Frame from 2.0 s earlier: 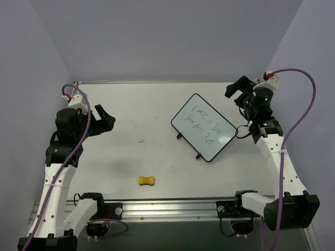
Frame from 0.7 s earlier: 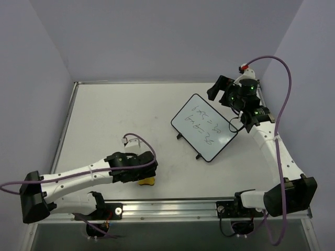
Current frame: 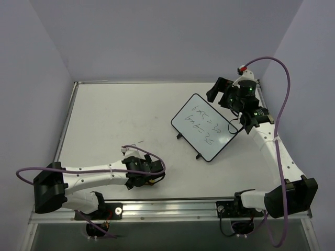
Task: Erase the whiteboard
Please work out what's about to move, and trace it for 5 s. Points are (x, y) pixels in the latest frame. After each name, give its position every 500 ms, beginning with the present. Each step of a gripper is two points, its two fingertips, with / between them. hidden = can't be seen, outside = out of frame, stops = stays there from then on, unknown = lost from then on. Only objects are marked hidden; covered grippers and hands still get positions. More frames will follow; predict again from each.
robot's left gripper: (133, 181)/(150, 173) (142, 186)/(155, 173) (140, 182)/(151, 170) (133, 176)/(142, 167) (136, 181)/(146, 172) (140, 182)/(149, 173) stops
robot's right gripper: (207, 93)/(226, 98) (207, 94)/(225, 100) (206, 95)/(225, 101) (207, 97)/(225, 102) (207, 96)/(225, 102) (207, 98)/(225, 103) stops

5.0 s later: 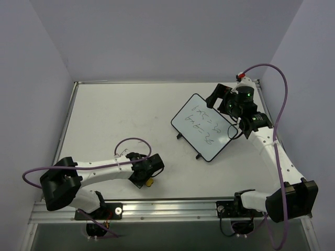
yellow bone-shaped eraser: (146, 179) (146, 179) (146, 179) (147, 176) (153, 157) (183, 117) (195, 115) (203, 118) (209, 125) (211, 127) (213, 129)
robot's left gripper: (142, 182)/(149, 174) (141, 183)/(148, 175) (142, 182)/(148, 176) (143, 179)/(147, 175) (146, 158)/(151, 156) (179, 115)/(183, 115) (194, 115)/(197, 116) (199, 116)/(202, 118) (207, 123)/(210, 125) (208, 126)/(212, 128) (212, 126)/(215, 128)
robot's right gripper: (207, 100)/(225, 105) (206, 101)/(224, 106) (206, 101)/(224, 106) (206, 101)/(224, 106) (207, 102)/(226, 108) (225, 102)/(244, 111) (232, 113)/(248, 123) (231, 121)/(244, 130) (233, 123)/(245, 132) (233, 124)/(243, 132) (232, 129)/(238, 134)

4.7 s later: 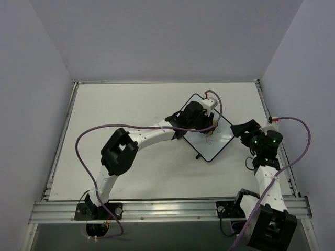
yellow bone-shaped eraser: (211, 128) (214, 129) (214, 129) (215, 130) (216, 131) (213, 127) (211, 125) (221, 134) (208, 122) (195, 110) (189, 105)
robot's left gripper: (210, 125)/(213, 128) (212, 127)/(215, 129) (212, 127)/(216, 130) (213, 127)/(216, 130) (214, 128)/(217, 131) (212, 126)/(216, 129) (208, 123)/(212, 125) (220, 137)/(223, 141) (205, 118)/(209, 121) (192, 109)/(196, 111) (186, 103)/(190, 105)
robot's right gripper: (233, 126)/(241, 133) (233, 130)/(237, 133) (232, 131)/(235, 133) (232, 132)/(234, 134) (233, 132)/(234, 132) (232, 131)/(233, 132) (232, 131)/(233, 132) (232, 132)/(233, 133) (231, 132)/(232, 133) stops

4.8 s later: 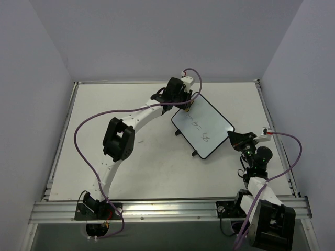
yellow bone-shaped eraser: (189, 105) (189, 105) (197, 111) (207, 120) (198, 111) (198, 116) (200, 123) (212, 138) (206, 136) (194, 127) (188, 124)
robot's left gripper: (186, 103)/(190, 105) (187, 103)/(191, 105) (195, 108)/(198, 111) (204, 120)/(207, 123) (194, 108)/(197, 111) (188, 107)/(191, 109) (197, 120)/(200, 123) (210, 137)/(213, 140) (203, 134)/(206, 137) (191, 125)/(194, 127) (184, 122)/(188, 123)

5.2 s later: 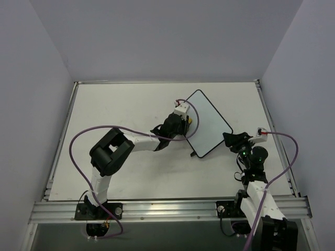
yellow bone-shaped eraser: (188, 124) (192, 131) (194, 132) (193, 131) (191, 126) (189, 120) (185, 113) (181, 113) (183, 115) (188, 115) (180, 110)
robot's left gripper: (185, 123)/(189, 125) (188, 129)/(192, 131) (191, 131)/(195, 133) (191, 129)/(194, 131) (188, 124)/(192, 126) (187, 119)/(191, 121) (182, 111)/(185, 113) (179, 111)/(182, 112) (181, 114)/(184, 115) (186, 114)/(189, 115) (177, 108)/(180, 109)
robot's right gripper: (224, 133)/(228, 135) (230, 124)/(241, 132) (233, 88)/(243, 95) (219, 99)/(226, 102) (208, 98)/(215, 100) (205, 100)/(211, 100) (204, 104)/(206, 104) (202, 103)/(204, 103) stops

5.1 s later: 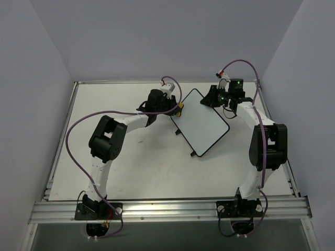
yellow bone-shaped eraser: (179, 109) (188, 115) (207, 137) (210, 143) (201, 135) (188, 127) (185, 126) (183, 125) (182, 123) stops
robot's left gripper: (177, 108)/(180, 109) (187, 115)/(191, 116) (205, 136)/(208, 138) (208, 141)/(211, 144) (199, 133)/(202, 135) (185, 125)/(188, 127) (184, 125)/(187, 126) (181, 122)/(184, 123) (180, 121)/(183, 122) stops
robot's right gripper: (201, 102)/(202, 102) (202, 103)/(203, 103) (201, 103)/(203, 103) (200, 103)/(202, 102) (200, 102)/(202, 102) (200, 102)/(202, 102) (200, 102)/(202, 102) (195, 106)/(202, 105) (194, 108)/(205, 107) (195, 109)/(208, 108) (196, 107)/(211, 106)

